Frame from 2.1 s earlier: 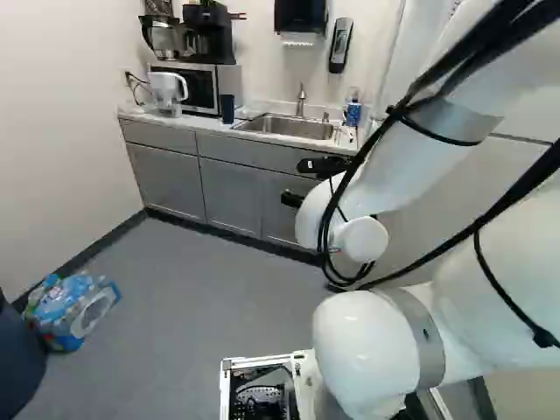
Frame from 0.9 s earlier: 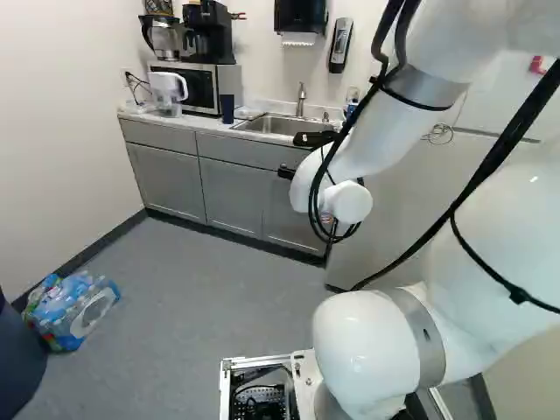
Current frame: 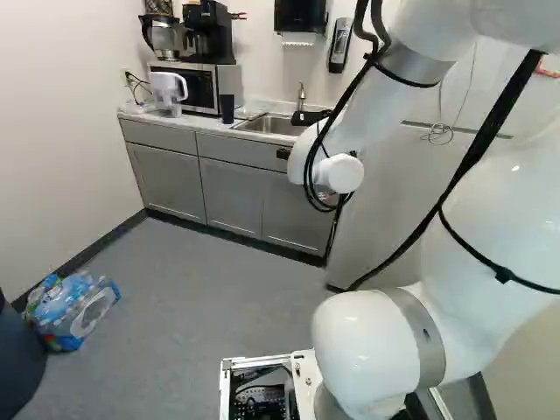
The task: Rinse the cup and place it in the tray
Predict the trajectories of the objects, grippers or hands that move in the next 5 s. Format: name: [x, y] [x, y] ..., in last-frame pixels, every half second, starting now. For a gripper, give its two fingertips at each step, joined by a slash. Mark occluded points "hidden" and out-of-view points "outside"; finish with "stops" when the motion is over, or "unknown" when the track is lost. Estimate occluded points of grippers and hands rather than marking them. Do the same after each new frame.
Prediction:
black robot gripper: [281, 150]/[329, 159] [280, 143]/[328, 152] [280, 136]/[328, 146] [280, 130]/[328, 139] [280, 123]/[328, 131] [281, 115]/[329, 123] [281, 107]/[329, 115] [281, 99]/[329, 107] [281, 91]/[329, 98] [282, 84]/[330, 91] [282, 83]/[330, 90]

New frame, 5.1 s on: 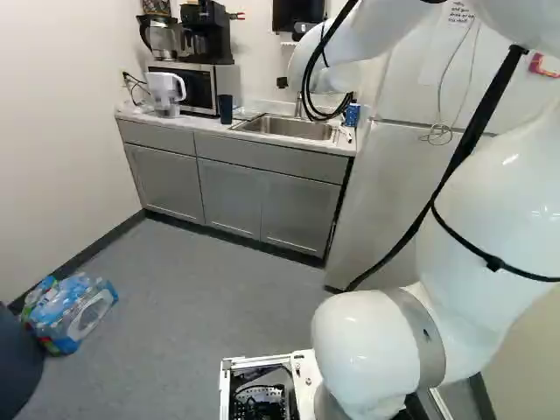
dark blue cup: [226, 109] [223, 111] [223, 114] [224, 117] [226, 121] [228, 125] [231, 127] [230, 129] [229, 132] [229, 136] [228, 138]

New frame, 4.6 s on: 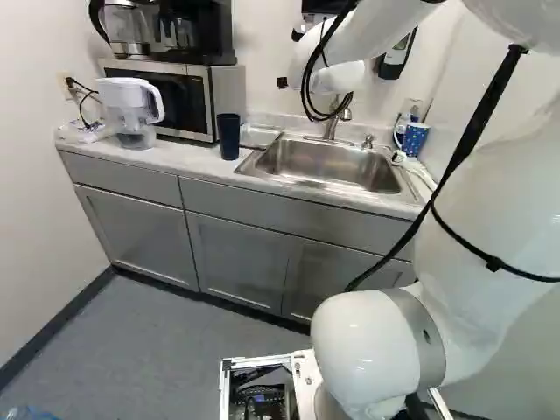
black robot gripper: [282, 83]/[330, 90] [282, 83]/[330, 90] [281, 84]/[330, 90] [282, 87]/[329, 93] [284, 92]/[330, 97] [289, 94]/[333, 99] [293, 97]/[336, 101] [296, 98]/[338, 102] [299, 98]/[339, 102] stops

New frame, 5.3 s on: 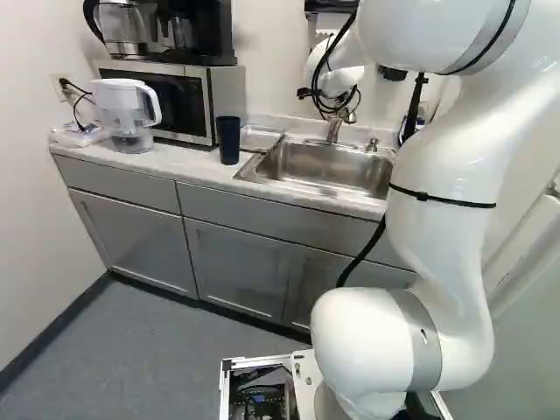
black robot gripper: [302, 98]/[340, 102] [304, 93]/[342, 98] [305, 87]/[343, 92] [302, 88]/[341, 92] [294, 91]/[335, 97] [292, 101]/[334, 107] [290, 111]/[334, 117] [290, 121]/[334, 128] [295, 133]/[338, 139] [305, 143]/[347, 148] [316, 144]/[357, 150]

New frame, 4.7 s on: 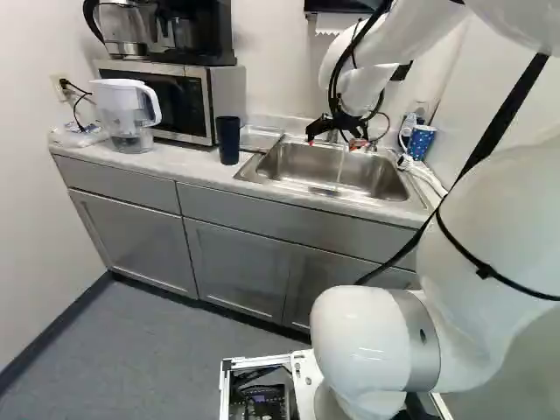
black robot gripper: [311, 144]/[352, 149] [319, 144]/[361, 150] [311, 144]/[352, 149] [302, 143]/[344, 148] [290, 143]/[331, 147] [275, 144]/[316, 146] [261, 144]/[301, 144] [247, 145]/[287, 144] [232, 146]/[272, 143] [224, 145]/[266, 141] [221, 142]/[264, 139]

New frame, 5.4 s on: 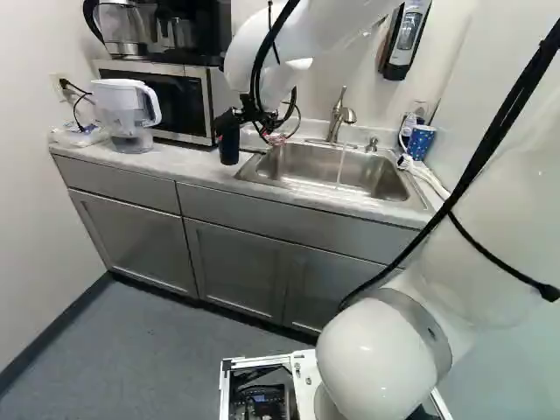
dark blue cup: [228, 140] [228, 140] [228, 140] [228, 140] [228, 140] [228, 140] [228, 140] [228, 140] [232, 135] [237, 128] [242, 122]
black robot gripper: [218, 140]/[263, 137] [217, 138]/[261, 137] [216, 136]/[259, 137] [214, 138]/[257, 139] [213, 139]/[255, 142] [211, 141]/[253, 144] [210, 143]/[251, 146] [216, 144]/[243, 146] [221, 139]/[244, 141] [225, 132]/[249, 135] [230, 126]/[254, 129]

